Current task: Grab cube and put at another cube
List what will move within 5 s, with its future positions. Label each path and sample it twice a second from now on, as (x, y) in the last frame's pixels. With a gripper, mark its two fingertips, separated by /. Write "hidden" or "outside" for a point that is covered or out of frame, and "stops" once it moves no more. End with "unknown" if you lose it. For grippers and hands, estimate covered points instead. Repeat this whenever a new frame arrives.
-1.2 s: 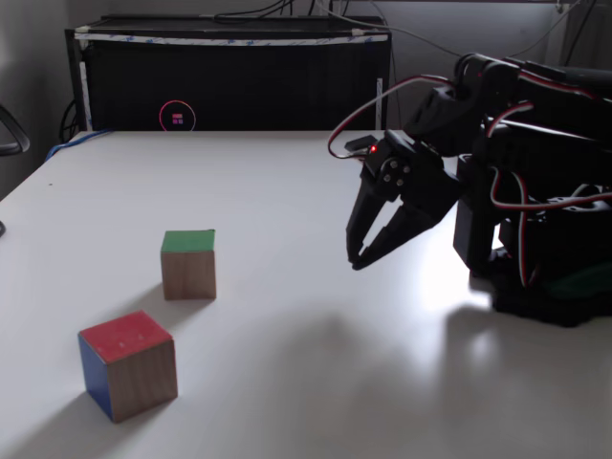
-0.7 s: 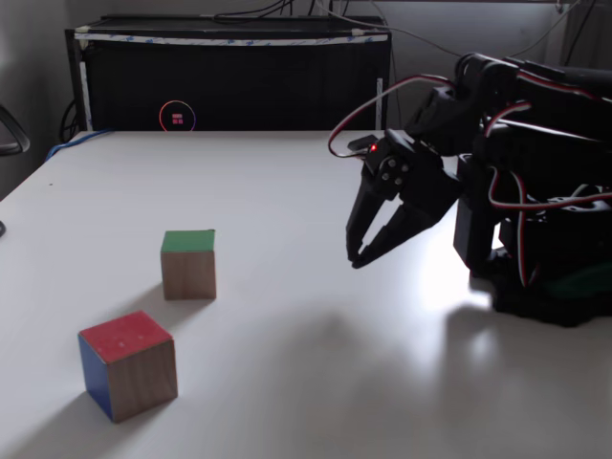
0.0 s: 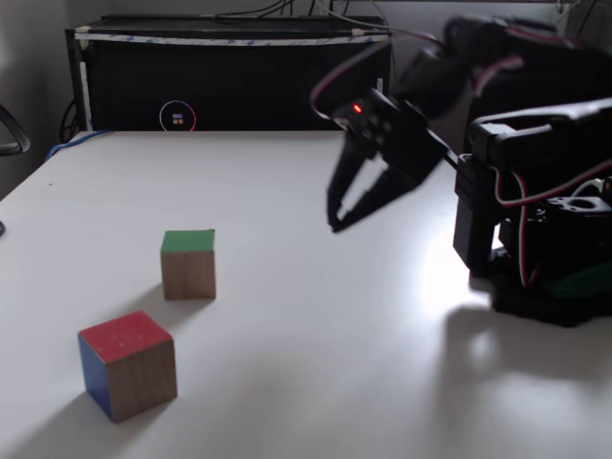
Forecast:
black robot gripper: (331, 224)/(335, 230) (264, 203)/(301, 219) (199, 191)/(269, 215) (172, 201)/(249, 223) (155, 217)/(235, 234) (148, 231)/(229, 245) (144, 243)/(226, 256) (139, 255)/(223, 267) (142, 270)/(225, 279) (145, 273)/(221, 280) (147, 267)/(209, 274)

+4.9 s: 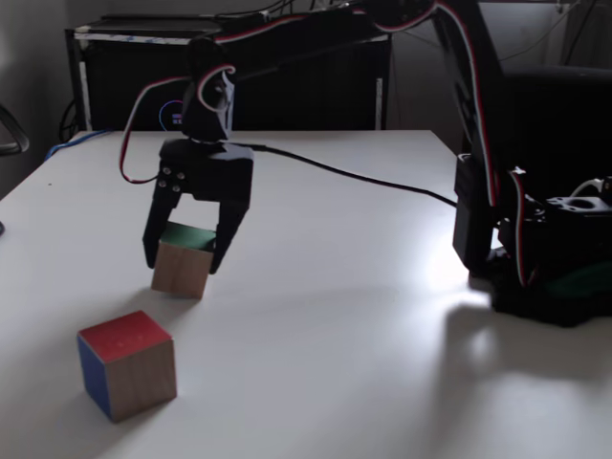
green-topped wooden cube: (184, 260) (171, 260) (158, 259) (143, 266) (137, 281) (132, 296) (116, 306) stops
black robot gripper: (151, 267)/(211, 273) (132, 266)/(202, 276) (113, 264)/(192, 278) (95, 272)/(180, 286) (88, 289)/(176, 300) (83, 305)/(171, 314) (41, 295)/(163, 316) (154, 170)/(271, 214) (234, 219)/(291, 243) (303, 258)/(312, 266) (327, 259)/(334, 266)

